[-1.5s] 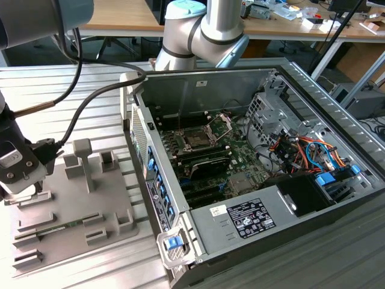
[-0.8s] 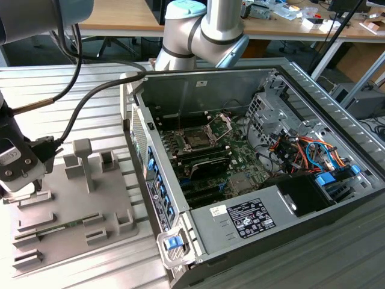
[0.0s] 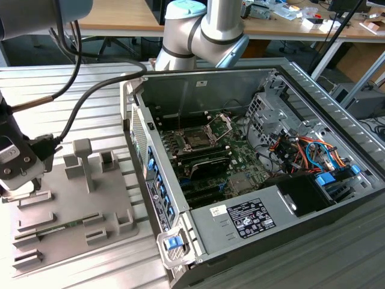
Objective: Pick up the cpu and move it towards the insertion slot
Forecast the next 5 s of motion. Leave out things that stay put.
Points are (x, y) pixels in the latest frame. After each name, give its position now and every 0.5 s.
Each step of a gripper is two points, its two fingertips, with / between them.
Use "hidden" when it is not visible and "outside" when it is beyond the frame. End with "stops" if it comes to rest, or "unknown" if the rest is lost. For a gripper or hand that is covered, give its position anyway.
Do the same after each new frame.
silver square CPU: (17, 190) (16, 189) (15, 188) (14, 187) (14, 186) (13, 184) (12, 183) (11, 181) (10, 180) (10, 178) (9, 176)
gripper: (37, 187)/(5, 194) (36, 186)/(4, 194) (36, 185)/(3, 193) (35, 184)/(3, 192) (35, 183)/(2, 191) (34, 182)/(1, 190) (33, 181)/outside (32, 179)/outside (31, 177)/outside (30, 176)/outside (29, 174)/outside

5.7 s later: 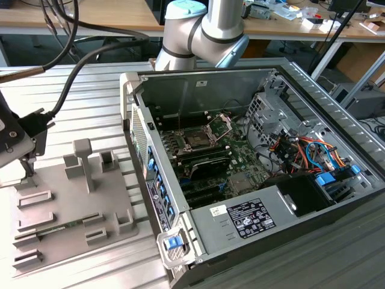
silver square CPU: (8, 175) (7, 174) (7, 173) (7, 172) (6, 171) (6, 171) (6, 170) (5, 169) (5, 168) (4, 167) (3, 166)
gripper: (28, 173)/outside (28, 172)/outside (27, 171)/outside (27, 171)/outside (26, 170)/outside (26, 169)/outside (25, 168)/outside (25, 167)/outside (24, 166)/outside stops

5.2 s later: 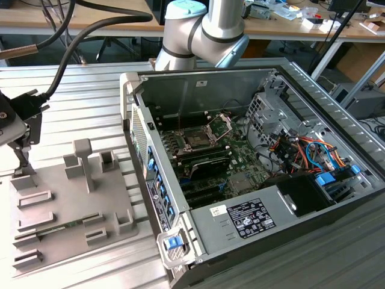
silver square CPU: (3, 165) (2, 163) (1, 161) (0, 160) (0, 156) (0, 152) (0, 150) (0, 149) (0, 147) (0, 146) (0, 144)
gripper: (23, 164)/outside (22, 162)/outside (21, 161)/outside (20, 160)/outside (18, 155)/outside (16, 153)/outside (15, 152)/outside (14, 150)/outside (14, 149)/outside stops

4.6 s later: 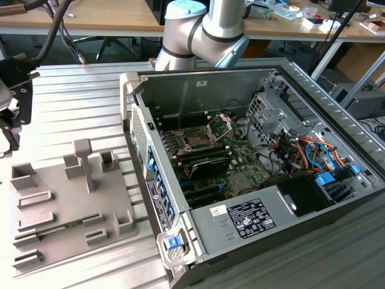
silver square CPU: (0, 146) (0, 144) (0, 141) (0, 139) (0, 137) (0, 136) stops
gripper: (13, 148)/outside (12, 146)/outside (11, 145)/outside (9, 142)/outside (8, 139)/outside (7, 138)/outside (8, 138)/outside (10, 138)/outside (14, 137)/outside (18, 137)/outside (22, 136)/outside

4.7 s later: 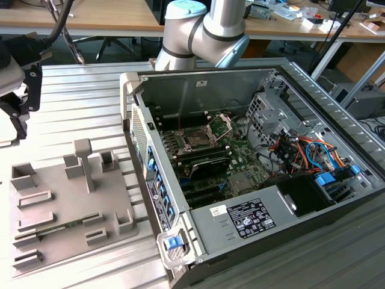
silver square CPU: (0, 134) (2, 133) (4, 133) (9, 132) (13, 132) (18, 131) (23, 131) (27, 130) (32, 129) (37, 129) (42, 128)
gripper: (19, 137)/outside (23, 136)/outside (27, 136)/outside (31, 135)/outside (37, 134)/outside (40, 134)/outside (44, 133)/(4, 140) (49, 132)/(9, 139) (53, 132)/(14, 139) (57, 131)/(18, 138) (62, 131)/(24, 137)

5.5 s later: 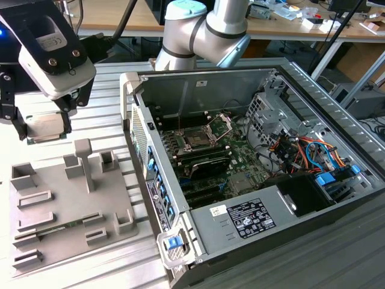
silver square CPU: (45, 128) (49, 127) (53, 127) (57, 126) (61, 126) (65, 125) (68, 125) (72, 125) (75, 124) (79, 124) (82, 123)
gripper: (65, 130)/(27, 137) (68, 130)/(30, 136) (72, 129)/(35, 136) (75, 129)/(38, 135) (79, 128)/(43, 134) (83, 128)/(47, 134) (86, 127)/(50, 133) (89, 127)/(54, 133) (93, 126)/(58, 132) (95, 126)/(61, 132) (99, 125)/(65, 131)

